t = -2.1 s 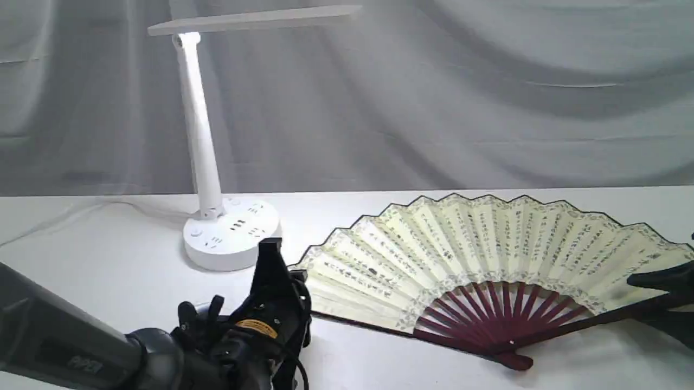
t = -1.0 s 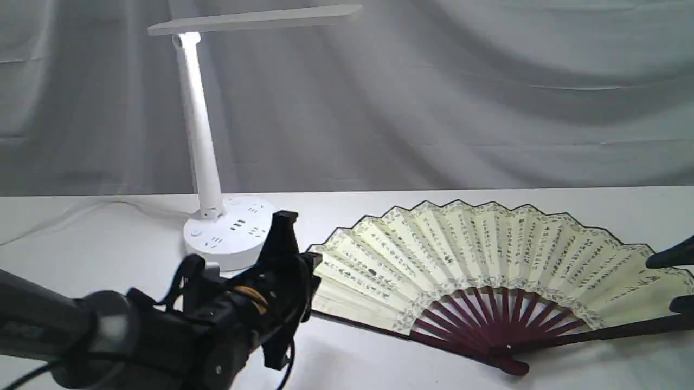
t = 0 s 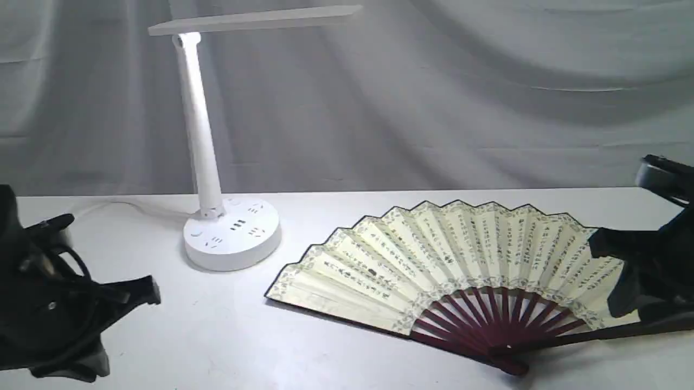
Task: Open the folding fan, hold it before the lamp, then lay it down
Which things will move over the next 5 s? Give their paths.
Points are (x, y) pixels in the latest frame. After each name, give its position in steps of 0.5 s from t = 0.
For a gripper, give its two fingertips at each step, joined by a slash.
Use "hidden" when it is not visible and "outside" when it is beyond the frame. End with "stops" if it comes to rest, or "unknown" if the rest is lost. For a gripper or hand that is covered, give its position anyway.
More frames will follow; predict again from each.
robot's left gripper: (103, 371)/(109, 368) (21, 367)/(27, 367) (40, 368)/(46, 368) (28, 366)/(34, 366) outside outside outside outside outside outside outside
robot's right gripper: (610, 308)/(640, 317) (671, 303)/(689, 304) outside outside outside outside outside outside outside outside outside

